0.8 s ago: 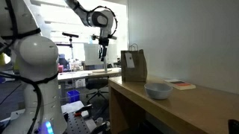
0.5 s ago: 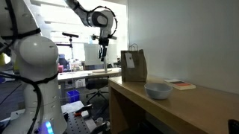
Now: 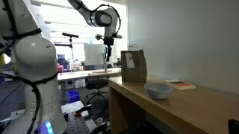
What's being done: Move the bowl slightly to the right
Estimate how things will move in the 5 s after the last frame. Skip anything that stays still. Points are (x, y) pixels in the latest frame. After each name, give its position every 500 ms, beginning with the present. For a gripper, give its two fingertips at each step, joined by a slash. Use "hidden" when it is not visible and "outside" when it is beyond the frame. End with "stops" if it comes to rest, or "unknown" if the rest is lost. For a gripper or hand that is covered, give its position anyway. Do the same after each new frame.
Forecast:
gray bowl: (158, 91) (158, 91) (158, 91) (158, 91) (158, 91) (161, 90) (165, 89) (176, 85) (183, 89) (187, 92) (189, 93)
gripper: (108, 61)/(106, 58) (131, 67)/(130, 62) (141, 82)/(144, 76) (147, 91)/(151, 85) (151, 95)/(154, 90) (152, 94)/(153, 93) (159, 92)/(159, 92) (173, 89)/(173, 89) (180, 95)/(180, 94) (183, 98)/(183, 97) (179, 95)/(180, 89)

